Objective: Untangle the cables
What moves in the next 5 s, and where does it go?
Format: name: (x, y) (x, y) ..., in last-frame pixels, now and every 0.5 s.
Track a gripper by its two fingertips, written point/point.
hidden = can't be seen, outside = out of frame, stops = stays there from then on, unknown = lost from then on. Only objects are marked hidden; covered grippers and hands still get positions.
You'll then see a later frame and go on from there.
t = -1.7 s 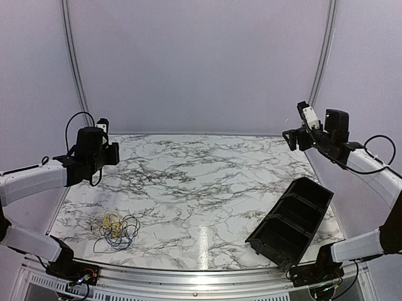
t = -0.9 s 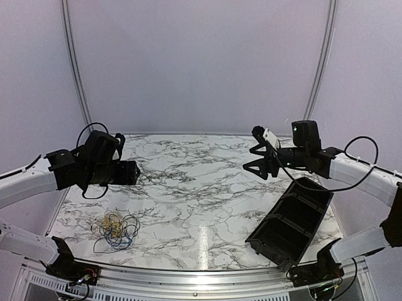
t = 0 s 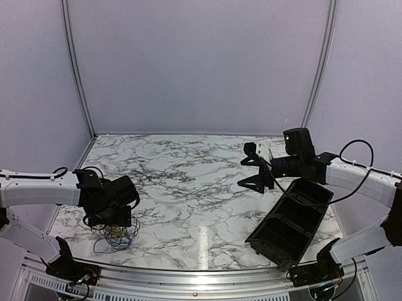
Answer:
yellow and blue cable tangle: (115, 230) (132, 222) (150, 215) (167, 207) (167, 207) (167, 207) (167, 207) (168, 204) (170, 202) (172, 199) (174, 198)
thin black cable: (117, 235) (132, 226) (148, 218) (164, 209) (163, 209) (162, 209) (153, 196) (129, 161) (105, 125) (114, 121) (151, 139)
thin black cable: (122, 231) (139, 225) (156, 218) (172, 212) (173, 212) (172, 212) (173, 211) (175, 209) (177, 207) (178, 205) (178, 203)
robot's left gripper: (101, 220)/(126, 221) (137, 217)/(159, 218) (158, 186)/(180, 189) (132, 199)/(146, 198) (143, 199)/(152, 197) (151, 198)/(151, 198) (146, 201)/(146, 201) (132, 151)/(132, 151) (91, 70)/(91, 70) (92, 58)/(92, 58) (136, 98)/(136, 98)
robot's right gripper: (238, 184)/(241, 164) (237, 186)/(241, 167) (237, 187)/(241, 169) (202, 191)/(202, 180) (199, 197)/(198, 187) (178, 208)/(181, 185) (166, 225)/(166, 203) (165, 214)/(165, 210) (170, 208)/(170, 206) (171, 212)/(174, 201) (185, 193)/(185, 172)

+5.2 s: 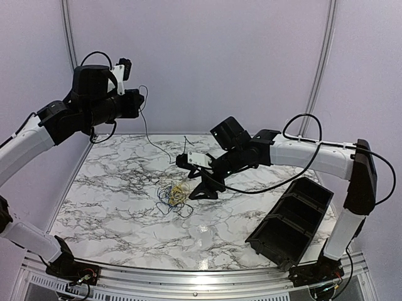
thin black cable: (157, 136) (158, 134) (157, 137) (155, 134) (154, 137) (166, 137) (236, 130) (280, 154) (309, 178) (310, 190) (310, 194)
robot's left gripper: (142, 98)/(142, 98) (139, 101)/(139, 101) (154, 121)/(154, 121) (152, 107)/(152, 107) (152, 108)/(152, 108) (140, 108)/(151, 106) (134, 109)/(148, 107) (136, 113)/(151, 111) (137, 115)/(152, 114) (139, 117)/(155, 116) (143, 119)/(159, 118)
robot's right gripper: (191, 197)/(191, 177) (224, 172)/(225, 154) (195, 156)/(199, 144) (159, 157)/(164, 147) (149, 145)/(150, 143) (158, 135)/(158, 135) (228, 115)/(228, 114) (284, 128)/(284, 128) (299, 160)/(299, 160) (308, 186)/(308, 186) (320, 198)/(320, 198)

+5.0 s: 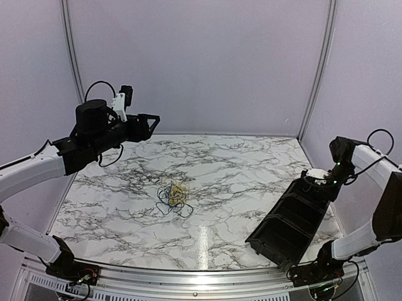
thin black cable: (178, 203) (178, 203) (178, 203) (178, 203) (178, 203) (178, 203) (178, 203) (181, 179) (187, 140) (202, 133) (210, 149)
robot's left gripper: (143, 119)/(159, 119) (144, 120)/(160, 120) (147, 124)/(163, 124) (153, 148)/(169, 148) (156, 179)/(171, 179) (160, 190)/(174, 189) (162, 191)/(173, 190) (168, 193)/(169, 193) (170, 193)/(171, 193) (162, 189)/(170, 188) (155, 158)/(165, 158)
robot's right gripper: (320, 199)/(320, 199) (318, 204)/(321, 199) (309, 178)/(312, 172) (249, 163)/(250, 158) (198, 212)/(197, 204) (196, 216)/(194, 207) (190, 213)/(190, 211) (187, 187)/(187, 187) (193, 129)/(193, 129) (204, 154)/(204, 154) (205, 157)/(205, 157)

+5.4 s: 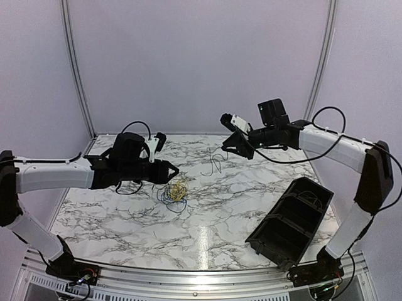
thin black cable: (215, 161) (231, 173) (234, 174) (234, 174) (234, 174) (234, 174) (233, 172) (232, 170) (237, 151) (243, 132) (261, 144)
robot's left gripper: (168, 169)/(178, 171) (186, 171)/(196, 173) (202, 163)/(210, 160) (209, 167)/(215, 164) (213, 167)/(217, 165) (215, 166)/(215, 166) (214, 166)/(214, 166) (206, 167)/(206, 167) (177, 152)/(177, 152) (172, 147)/(172, 147) (217, 135)/(217, 135)
robot's right gripper: (222, 149)/(224, 145) (232, 154)/(237, 147) (232, 165)/(236, 159) (234, 172)/(239, 166) (236, 172)/(241, 167) (234, 169)/(237, 167) (232, 169)/(233, 169) (237, 159)/(237, 158) (291, 97)/(291, 97) (314, 90)/(314, 90) (307, 133)/(307, 133)

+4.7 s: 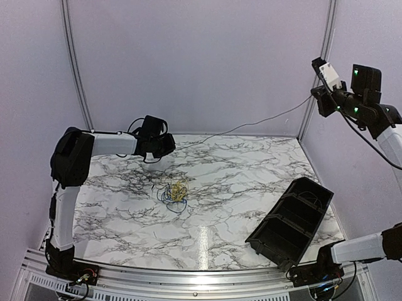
thin black cable: (246, 125) (269, 151) (291, 174) (298, 182) (300, 183) (305, 185) (309, 189) (311, 194) (312, 195) stops
robot's left gripper: (175, 147)/(175, 147) (244, 130)/(244, 130) (266, 158)/(266, 158) (273, 164)/(273, 164) (274, 164)/(274, 164) (270, 166)/(274, 164) (250, 176)/(257, 173) (249, 178)/(256, 174) (216, 155)/(223, 152) (203, 174)/(210, 174) (200, 176)/(209, 177)
robot's right gripper: (312, 92)/(312, 92) (322, 143)/(322, 143) (322, 180)/(324, 177) (305, 172)/(313, 164) (282, 177)/(287, 164) (279, 172)/(279, 171) (310, 183)/(310, 183) (309, 199)/(312, 194) (308, 181)/(315, 171) (312, 190)/(318, 179) (317, 212)/(323, 202)

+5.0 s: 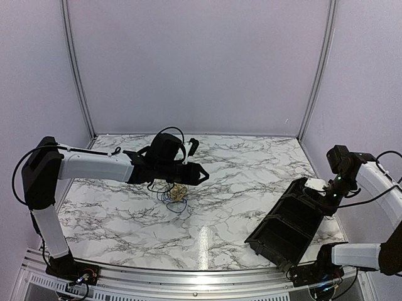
robot's left gripper: (200, 177)/(208, 177) (199, 178)/(208, 179) (200, 180)/(209, 181) (200, 183)/(208, 184) (184, 171)/(205, 175) (175, 164)/(198, 169) (163, 158)/(187, 162) (153, 161)/(179, 164) (159, 163)/(184, 168) (158, 164)/(183, 169) (150, 158)/(175, 163)
robot's right gripper: (318, 214)/(324, 204) (326, 212)/(327, 212) (318, 200)/(318, 199) (309, 198)/(312, 195) (313, 182)/(319, 176) (312, 196)/(317, 190) (312, 208)/(316, 202) (313, 205)/(313, 205) (310, 197)/(310, 197) (308, 198)/(313, 194) (304, 183)/(309, 178)

